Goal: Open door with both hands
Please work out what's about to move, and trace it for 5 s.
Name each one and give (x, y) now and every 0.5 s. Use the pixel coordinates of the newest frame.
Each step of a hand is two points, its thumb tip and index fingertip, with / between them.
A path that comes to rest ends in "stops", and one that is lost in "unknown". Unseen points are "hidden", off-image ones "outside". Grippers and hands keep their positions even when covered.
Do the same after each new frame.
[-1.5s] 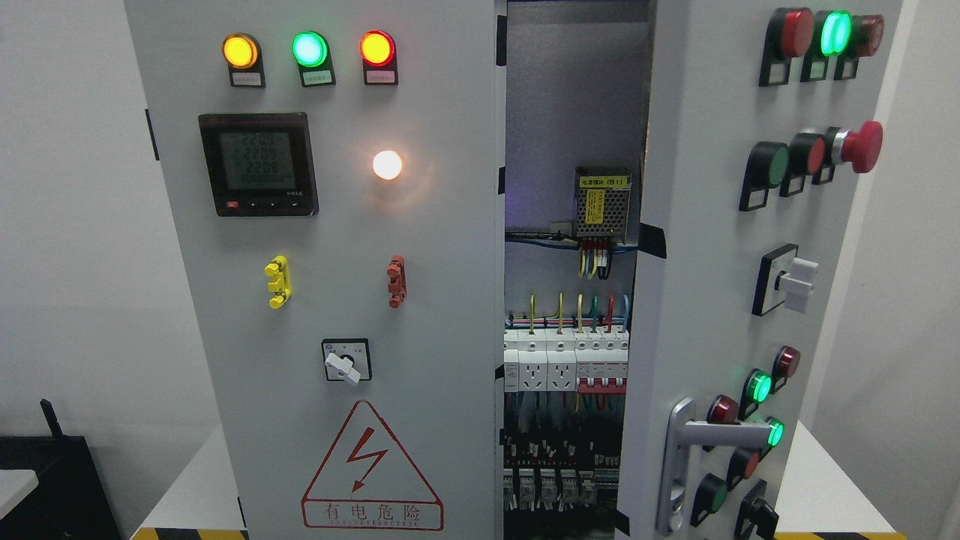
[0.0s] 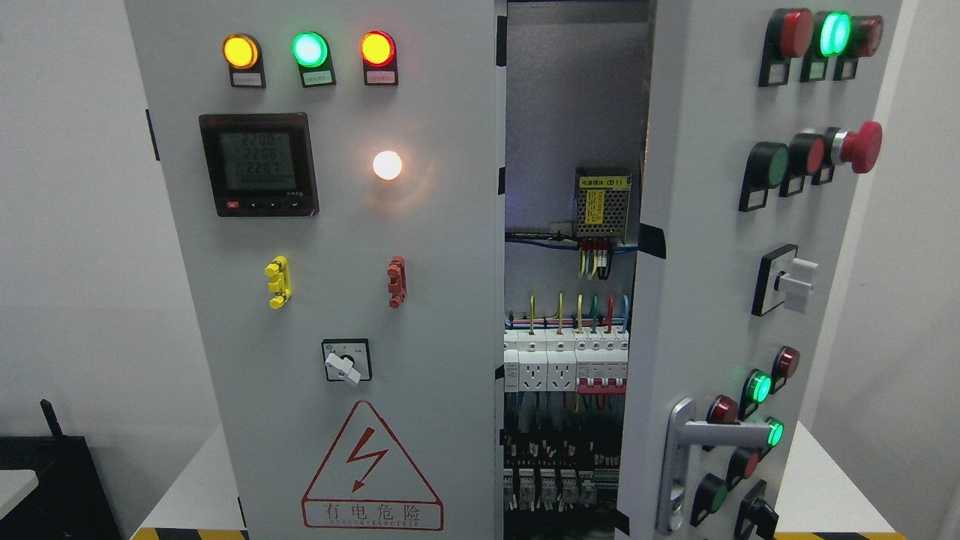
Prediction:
left hand: outside outside outside outside outside outside (0, 393)/(174, 387) (73, 358)/(245, 362) (158, 340)/(319, 357) (238, 336)/(382, 361) (304, 310)/(441, 342)

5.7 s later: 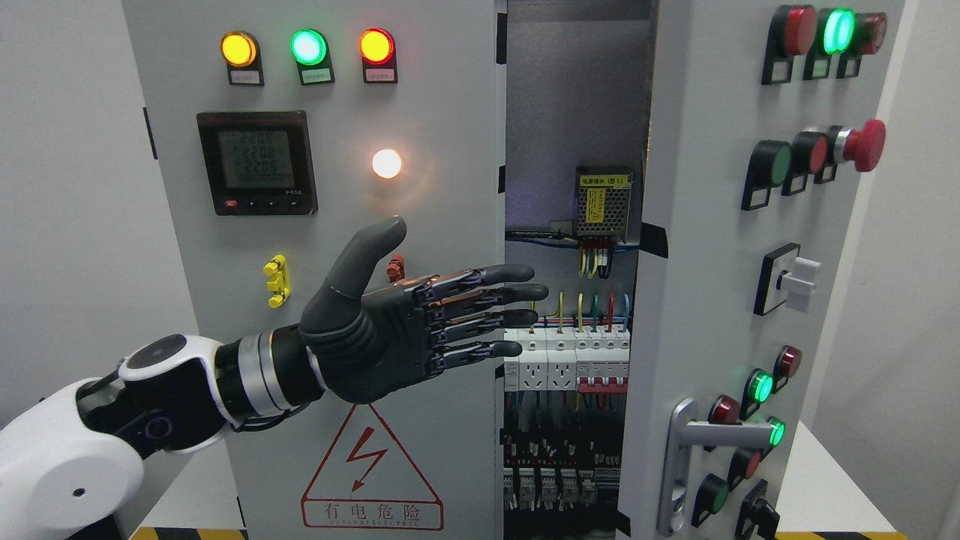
grey cabinet door with handle and buttons: (753, 262) (753, 262) (753, 262) (764, 263) (792, 264) (846, 270) (880, 277) (891, 284) (896, 289) stops
left hand: (399, 225)/(533, 272) (470, 218)/(593, 272) (540, 225)/(651, 283) (598, 224)/(698, 288) (652, 219)/(748, 287) (732, 212)/(841, 289) (836, 240)/(928, 323) (927, 277)/(958, 359) (958, 298)/(958, 380) (958, 314)/(958, 394) (958, 311)/(958, 385)

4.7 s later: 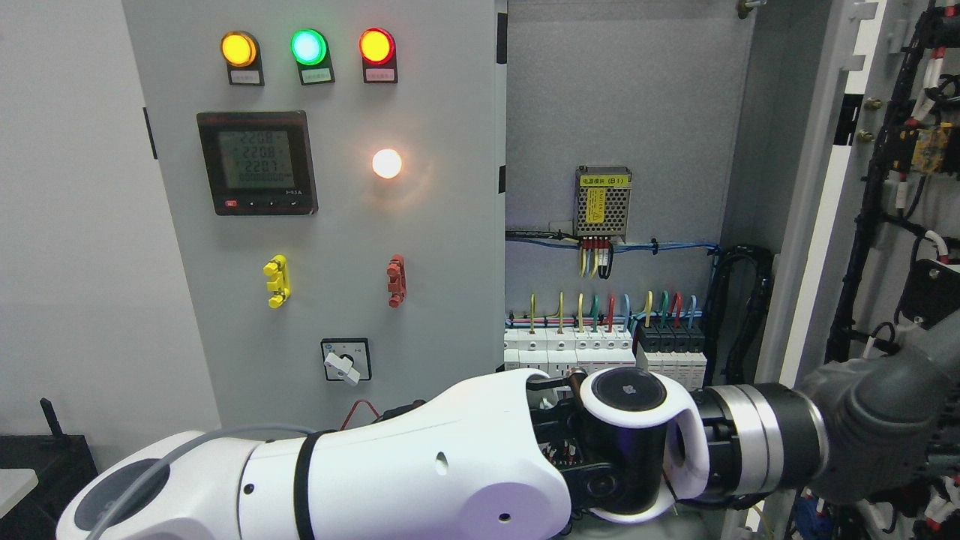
left hand: (958, 321)/(958, 399) (957, 305)/(958, 375) (699, 349)/(794, 415) outside outside outside outside outside outside outside outside

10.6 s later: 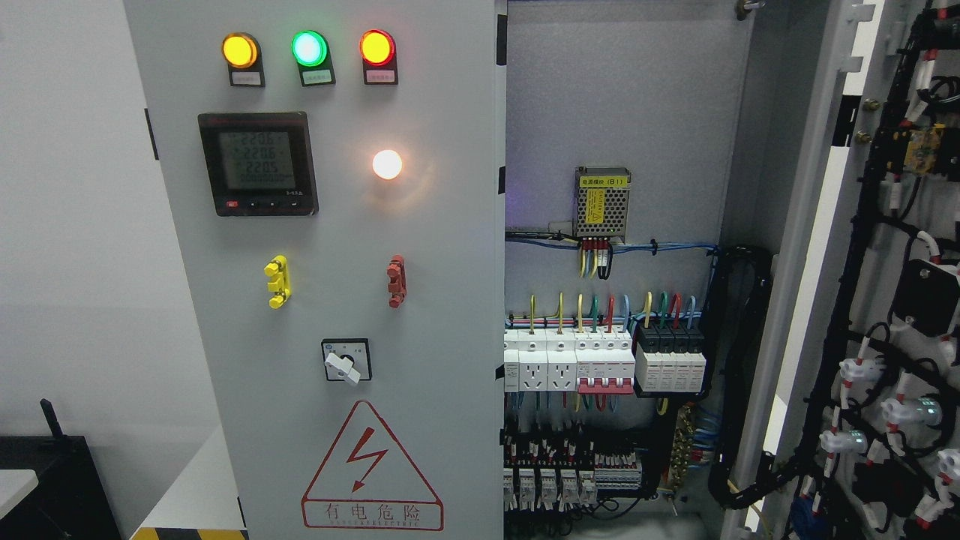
right hand: outside outside (579, 538)/(557, 509) (576, 527)/(552, 482) (565, 490)/(543, 454) (558, 463)/(539, 432) (552, 447)/(536, 421) (550, 434)/(534, 413) (548, 428)/(532, 409) (545, 424)/(527, 407) (541, 418)/(522, 403)

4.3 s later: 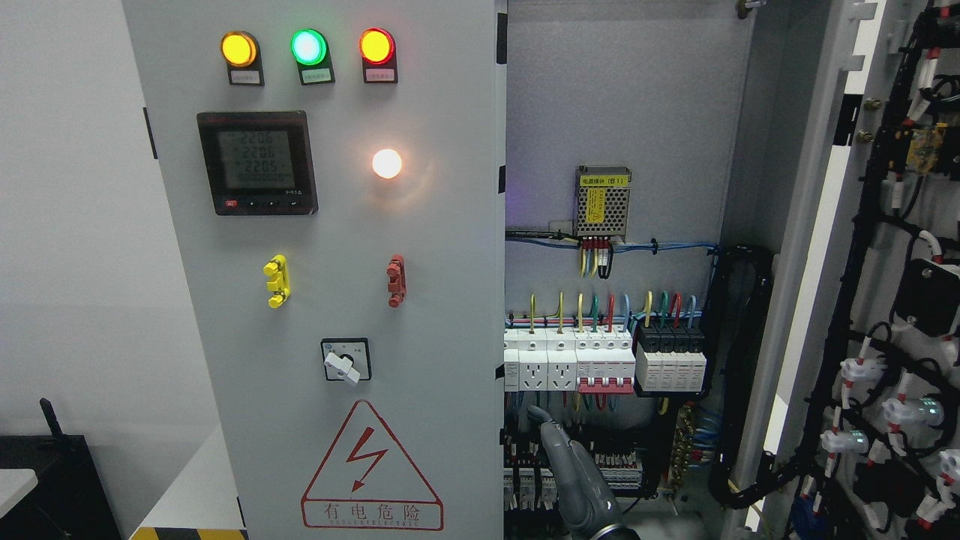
right hand: (546, 426)/(530, 408) (542, 420)/(524, 404) (538, 415)/(518, 400) (532, 411)/(511, 397) (526, 412)/(505, 398) (522, 411)/(502, 399) stops

